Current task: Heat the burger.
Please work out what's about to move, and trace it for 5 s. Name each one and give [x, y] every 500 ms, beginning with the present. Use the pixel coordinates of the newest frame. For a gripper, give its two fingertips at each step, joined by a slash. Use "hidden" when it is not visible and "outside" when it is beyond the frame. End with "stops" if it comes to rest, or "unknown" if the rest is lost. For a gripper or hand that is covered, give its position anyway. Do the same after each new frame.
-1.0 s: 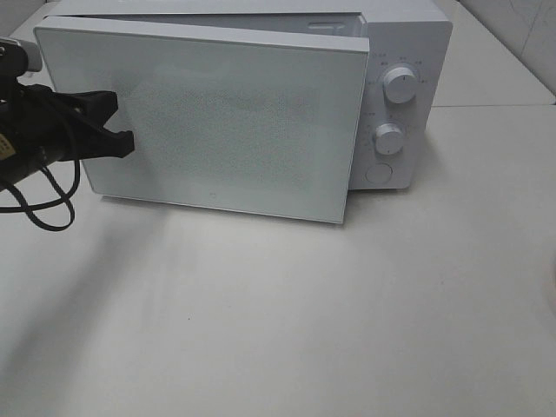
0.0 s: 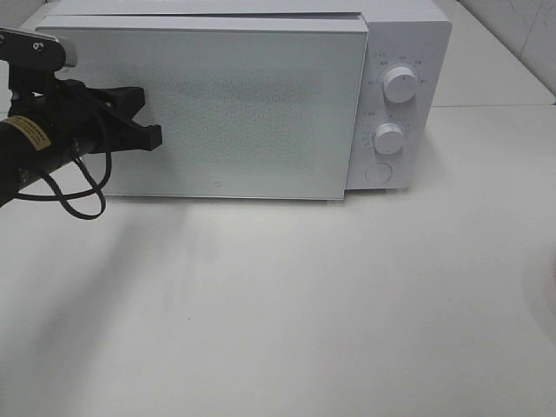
black robot gripper: [159, 136]/[142, 96] [163, 140]/[145, 101] [191, 140]/[176, 98] [234, 135]/[224, 88] [258, 105]/[242, 61] [247, 89]/[228, 56] [222, 83]/[201, 52] [179, 73]/[149, 26] [57, 59]/[28, 12] outside outside

